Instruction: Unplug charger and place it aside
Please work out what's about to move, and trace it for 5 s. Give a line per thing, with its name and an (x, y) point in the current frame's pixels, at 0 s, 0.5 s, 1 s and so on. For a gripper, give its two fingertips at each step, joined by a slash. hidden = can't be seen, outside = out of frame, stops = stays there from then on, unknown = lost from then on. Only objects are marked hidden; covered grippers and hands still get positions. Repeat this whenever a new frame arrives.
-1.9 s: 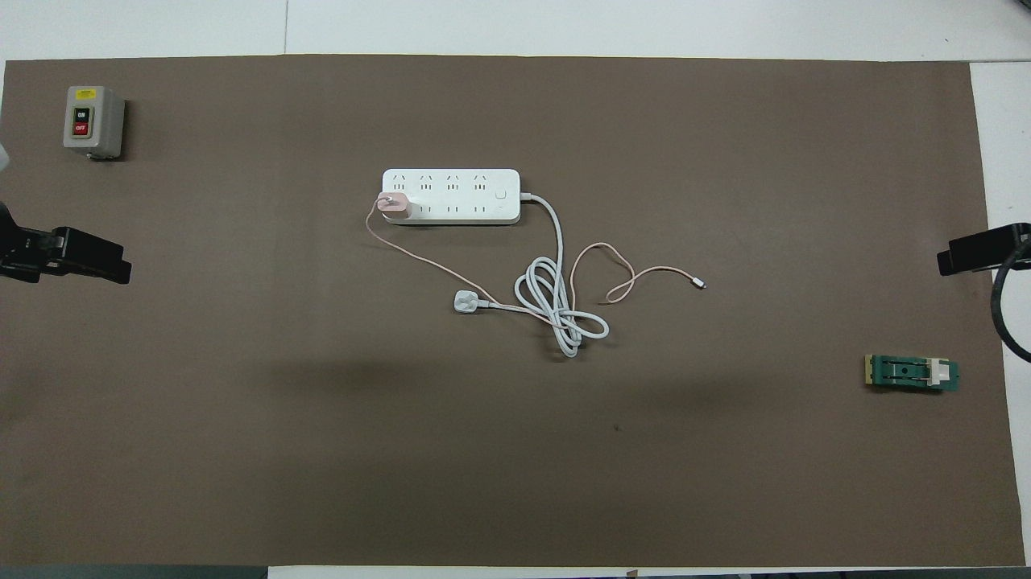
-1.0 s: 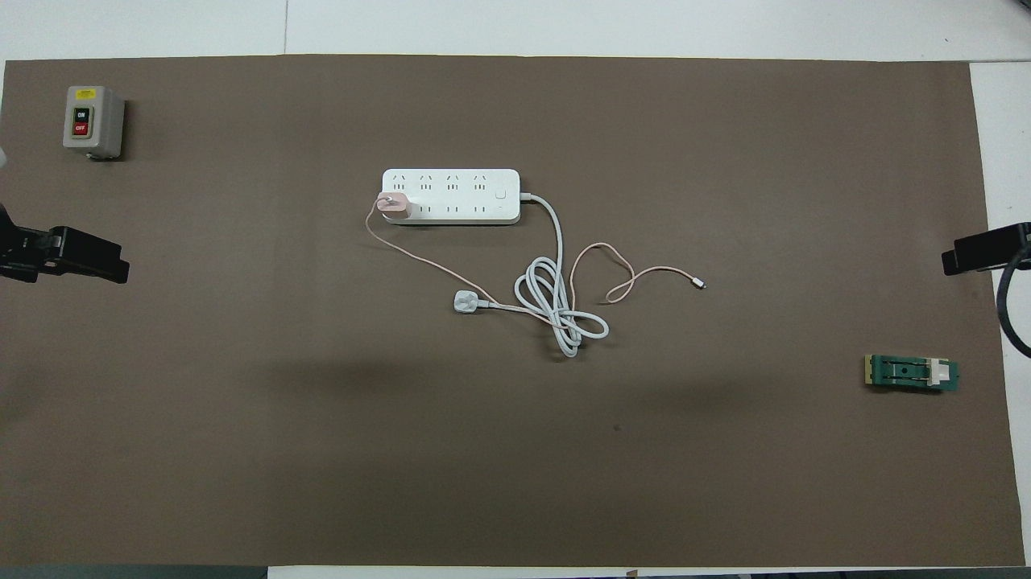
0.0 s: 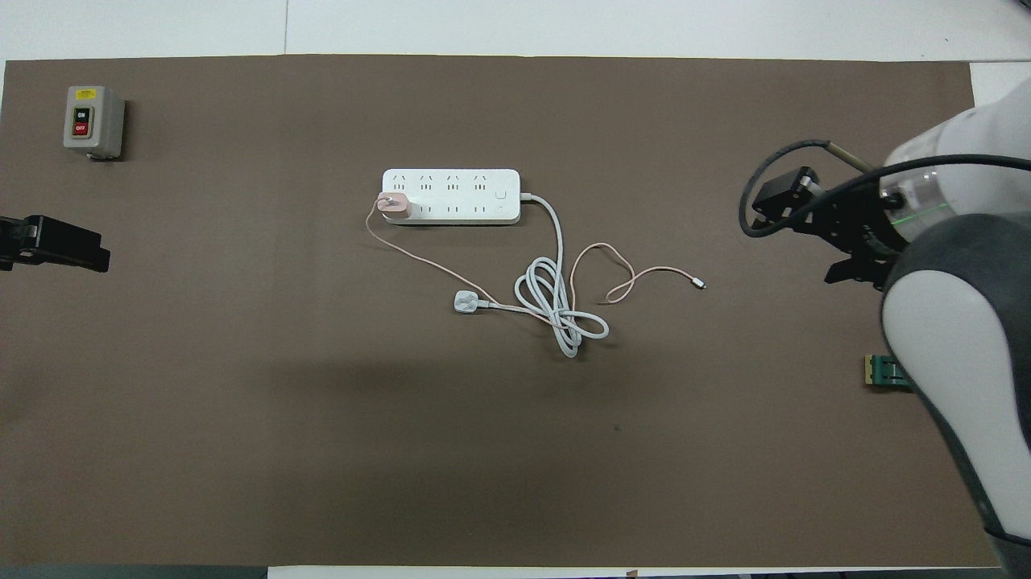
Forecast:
pink charger: (393, 204) (393, 204) (393, 204) (393, 204) (393, 204) (393, 204) (393, 204) (393, 204) (393, 204) (393, 204) (362, 191)
robot's left gripper: (99, 261)/(10, 260) (125, 250)/(41, 252) (222, 189)/(173, 246) (281, 162)/(275, 226) (348, 153)/(356, 209) (377, 152)/(383, 209) (380, 165)/(384, 220) (395, 173)/(398, 228) (392, 194)/(393, 215) (392, 196)/(393, 214) (382, 189)/(383, 208)
robot's right gripper: (775, 268)/(714, 218) (599, 251)/(571, 191) (510, 238)/(504, 180) (489, 242)/(484, 187) (483, 234)/(478, 180) (485, 224)/(480, 170) stops

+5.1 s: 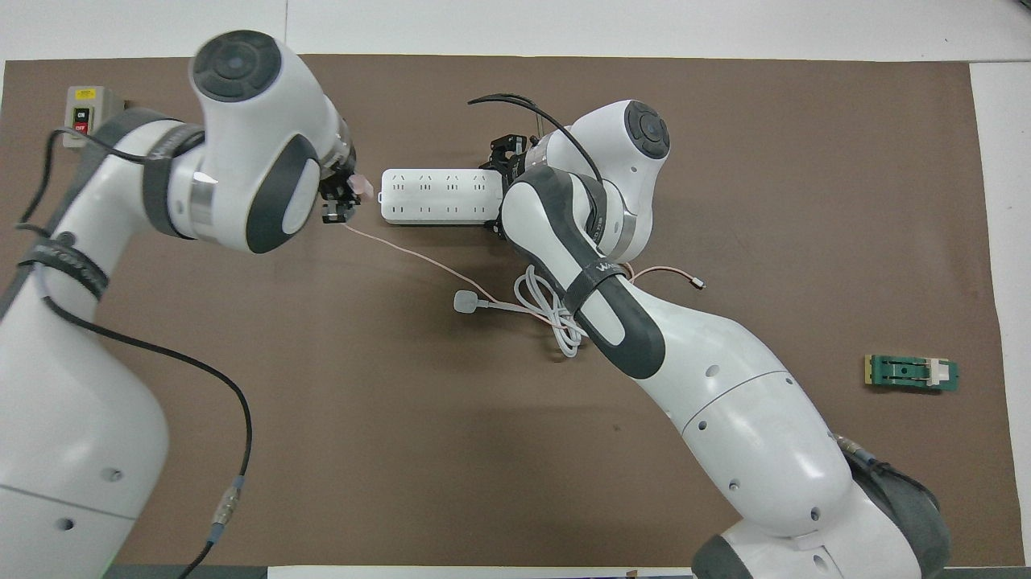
pink charger: (354, 188) (223, 193) (106, 215) (150, 236) (184, 264) (195, 288) stops
coiled white power cord: (544, 296) (498, 285) (474, 269) stops
robot's left gripper: (356, 180)/(357, 200) (219, 183)/(214, 205) (111, 207)/(97, 226) (164, 228)/(149, 245) (178, 221)/(139, 256) (158, 224)/(93, 258) (131, 250)/(53, 265) (129, 265)/(48, 277) stops
robot's right gripper: (488, 222)/(483, 171) (488, 222)/(483, 171) (508, 211)/(502, 155) (613, 184)/(601, 119) (809, 191)/(758, 134) (970, 174)/(889, 155) outside/(963, 199) outside/(1007, 261) outside/(974, 266) outside/(967, 270) outside/(962, 274)

